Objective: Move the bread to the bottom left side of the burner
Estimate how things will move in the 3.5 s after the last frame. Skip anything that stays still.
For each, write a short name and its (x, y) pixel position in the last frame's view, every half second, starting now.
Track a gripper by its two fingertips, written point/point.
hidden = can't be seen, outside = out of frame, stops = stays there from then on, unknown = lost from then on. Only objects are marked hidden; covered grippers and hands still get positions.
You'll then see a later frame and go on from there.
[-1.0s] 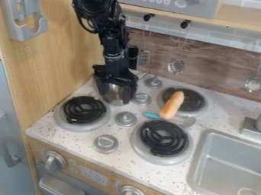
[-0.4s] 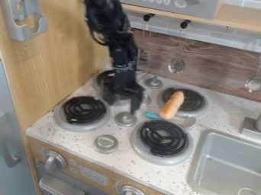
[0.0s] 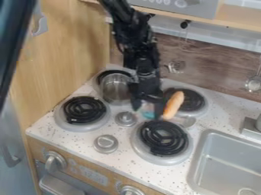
bread roll: (172, 105) (172, 105) (160, 104) (133, 102) (105, 99) (82, 98) (81, 103) (81, 104)
spoon with blue handle: (170, 119) (170, 119) (171, 119) (173, 119) (175, 119) stops
black robot gripper: (135, 110)/(157, 119) (147, 113)/(168, 120) (144, 115)/(163, 120) (117, 114)/(137, 118) (90, 112)/(110, 117) (68, 112)/(89, 116) (67, 116)/(86, 120) (66, 116)/(87, 121)

